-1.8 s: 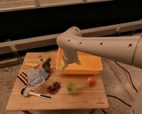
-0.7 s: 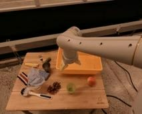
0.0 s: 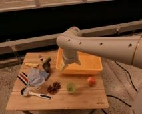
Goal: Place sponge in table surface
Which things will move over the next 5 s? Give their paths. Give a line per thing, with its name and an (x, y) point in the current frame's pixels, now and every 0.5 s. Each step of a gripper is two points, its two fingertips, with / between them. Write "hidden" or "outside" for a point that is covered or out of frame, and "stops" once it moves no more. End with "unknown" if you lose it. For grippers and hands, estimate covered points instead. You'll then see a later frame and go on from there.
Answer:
light blue cloth: (36, 77) (36, 77) (36, 77) (36, 77) (36, 77) (36, 77) (36, 78) (36, 79) (34, 80) (33, 81) (36, 78)
white paper cup: (35, 85) (35, 85) (35, 85) (35, 85) (35, 85) (35, 85) (35, 85) (35, 85) (35, 86) (35, 87) (38, 88)
black and white dish brush: (35, 94) (35, 94) (35, 94) (35, 94) (35, 94) (35, 94) (35, 94) (35, 94) (35, 94) (35, 94) (34, 97)
robot's right gripper: (61, 71)/(77, 64) (60, 72)/(75, 64) (47, 70)/(62, 62) (38, 68)/(53, 59) (36, 66)/(50, 57) (40, 63)/(52, 55) (38, 69)/(50, 60) (34, 75)/(46, 64) (33, 77)/(44, 67) (32, 79)/(44, 69) (32, 79)/(44, 68)

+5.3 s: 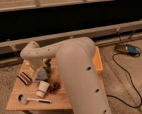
dark translucent cup: (47, 68) (47, 68) (47, 68) (47, 68) (47, 67) hidden hidden hidden hidden (49, 67) (50, 67)
robot's right gripper: (32, 77)/(43, 67) (27, 75)/(39, 63) (23, 80)/(34, 68) (26, 80)/(36, 68) (30, 80)/(40, 69) (32, 79)/(42, 69) (34, 79)/(43, 69) (34, 80)/(43, 71) (36, 78)/(40, 74) (38, 73)/(38, 73) (37, 69)/(37, 69)

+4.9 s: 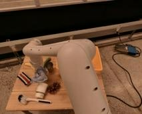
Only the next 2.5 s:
light blue cloth: (40, 75) (38, 73) (37, 72) (36, 73) (33, 78) (31, 83)
robot's right gripper: (37, 70)/(37, 69) (35, 67)/(36, 67) (33, 65)/(34, 64) (28, 69)/(36, 61) (26, 71)/(37, 60) (25, 70)/(36, 59)

